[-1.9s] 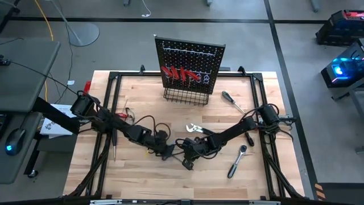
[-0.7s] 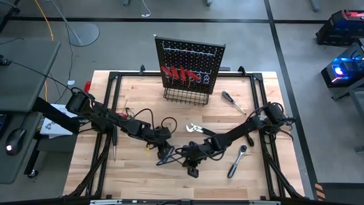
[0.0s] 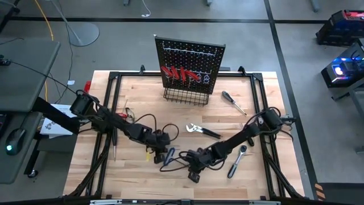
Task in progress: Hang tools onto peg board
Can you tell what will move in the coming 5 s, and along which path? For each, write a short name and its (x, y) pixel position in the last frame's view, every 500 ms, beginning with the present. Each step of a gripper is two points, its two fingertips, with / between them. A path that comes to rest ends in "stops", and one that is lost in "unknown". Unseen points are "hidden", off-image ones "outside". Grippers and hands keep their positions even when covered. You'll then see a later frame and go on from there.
blue T-handle hex key: (176, 159) (178, 158) (182, 155) stops
robot's left gripper: (165, 152)/(165, 152) (165, 157)/(165, 157) (173, 152)/(173, 152) (175, 157)/(175, 157) stops
robot's right gripper: (190, 169)/(190, 169) (197, 158)/(197, 158) (203, 148)/(203, 148) (207, 146)/(207, 146) (204, 152)/(204, 152) (204, 154)/(204, 154) (209, 149)/(210, 147) (205, 148)/(207, 139) (203, 150)/(202, 141) (199, 149)/(198, 146) (202, 154)/(202, 154)

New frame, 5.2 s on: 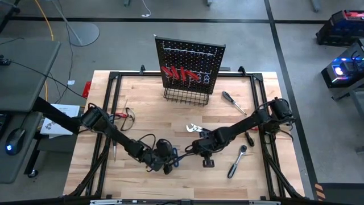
blue T-handle hex key: (182, 155) (179, 151) (181, 101) (179, 68) (177, 69) (175, 71) (175, 72) (170, 73) (166, 62) (172, 56) (173, 52)
robot's left gripper: (173, 156)/(173, 156) (166, 133)/(166, 133) (145, 96)/(145, 97) (150, 75)/(149, 76) (166, 65)/(164, 65) (172, 67)/(175, 68) (172, 66)/(174, 66) (168, 67)/(169, 67) (166, 57)/(166, 57) (177, 52)/(177, 52) (176, 46)/(176, 46)
robot's right gripper: (200, 154)/(200, 154) (197, 150)/(197, 150) (198, 113)/(198, 113) (189, 87)/(189, 87) (186, 91)/(186, 91) (188, 92)/(188, 92) (188, 94)/(188, 94) (187, 100)/(191, 95) (190, 100)/(196, 94) stops

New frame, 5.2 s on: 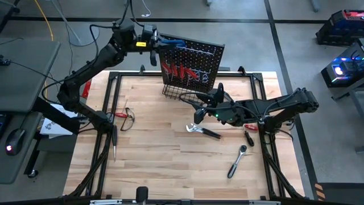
robot's left gripper: (175, 44)/(175, 45) (174, 39)/(174, 39) (177, 40)/(177, 40) (176, 38)/(176, 41) (174, 35)/(177, 42) (162, 23)/(165, 30) (159, 52)/(160, 58) (152, 133)/(152, 133) (141, 121)/(141, 121) (128, 99)/(132, 101) (120, 100)/(127, 102)
robot's right gripper: (190, 100)/(195, 95) (190, 100)/(195, 95) (189, 101)/(195, 96) (189, 102)/(194, 97) (189, 101)/(194, 97) (189, 102)/(194, 97) (189, 104)/(194, 99) (190, 111)/(194, 105) stops

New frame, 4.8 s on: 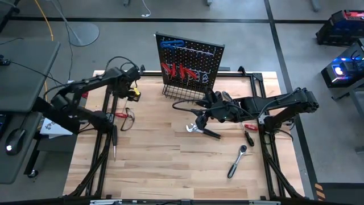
red T-handle hex key: (122, 112) (122, 112) (124, 112) (135, 112) (135, 112) (135, 112) (136, 112) (140, 102) (146, 103) (148, 103) (149, 105)
safety glasses: (128, 119) (128, 119) (129, 120) (148, 125) stops
robot's left gripper: (121, 98)/(128, 100) (121, 106)/(128, 107) (129, 108)/(129, 108) (137, 102)/(137, 102) (134, 107)/(135, 107) (134, 109)/(140, 110) (135, 113)/(136, 114) (142, 109)/(142, 109) (140, 104)/(140, 104) (145, 101)/(150, 102) (144, 106)/(148, 108)
robot's right gripper: (191, 110)/(196, 104) (192, 112)/(197, 106) (194, 117)/(199, 111) (194, 120)/(199, 114) (193, 117)/(197, 111) (192, 117)/(197, 111) (192, 117)/(197, 112) (192, 120)/(196, 114) (187, 117)/(191, 110) stops

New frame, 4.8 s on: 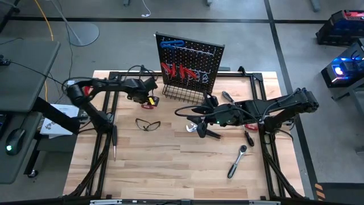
red T-handle hex key: (148, 103) (150, 108) (151, 113) (149, 117) (149, 121) (172, 116) (197, 109) (197, 110) (197, 112) (198, 115) (200, 124)
adjustable wrench with black handle: (203, 131) (203, 131) (203, 131) (203, 131) (203, 131) (203, 131) (203, 131) (203, 131) (203, 131) (204, 132) (208, 138)
robot's left gripper: (143, 102)/(150, 104) (148, 109)/(148, 109) (150, 113)/(150, 113) (149, 113)/(149, 113) (137, 117)/(137, 117) (167, 123)/(167, 123) (166, 117)/(166, 117) (154, 99)/(154, 99) (147, 95)/(147, 95) stops
robot's right gripper: (188, 117)/(191, 111) (188, 117)/(192, 111) (189, 120)/(193, 113) (188, 119)/(192, 112) (188, 117)/(192, 111) (188, 118)/(192, 112) (202, 114)/(203, 113) (194, 111)/(194, 111) (192, 109)/(192, 109) (192, 121)/(192, 121) (196, 136)/(196, 136)

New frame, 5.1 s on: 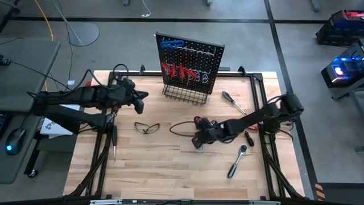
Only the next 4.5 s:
red T-handle hex key: (201, 124) (202, 124) (202, 124) (205, 125) (199, 114) (193, 81) (203, 72) (204, 65) stops
robot's left gripper: (147, 93)/(147, 93) (162, 110)/(162, 110) (165, 111)/(165, 111) (160, 104)/(160, 105) (139, 83)/(139, 83) (138, 80)/(138, 80) (142, 85)/(142, 85) stops
robot's right gripper: (196, 134)/(196, 134) (197, 132)/(197, 132) (202, 130)/(204, 122) (206, 128)/(207, 128) (201, 121)/(201, 121) (191, 77)/(191, 77) (202, 72)/(202, 72) (200, 64)/(200, 64) stops

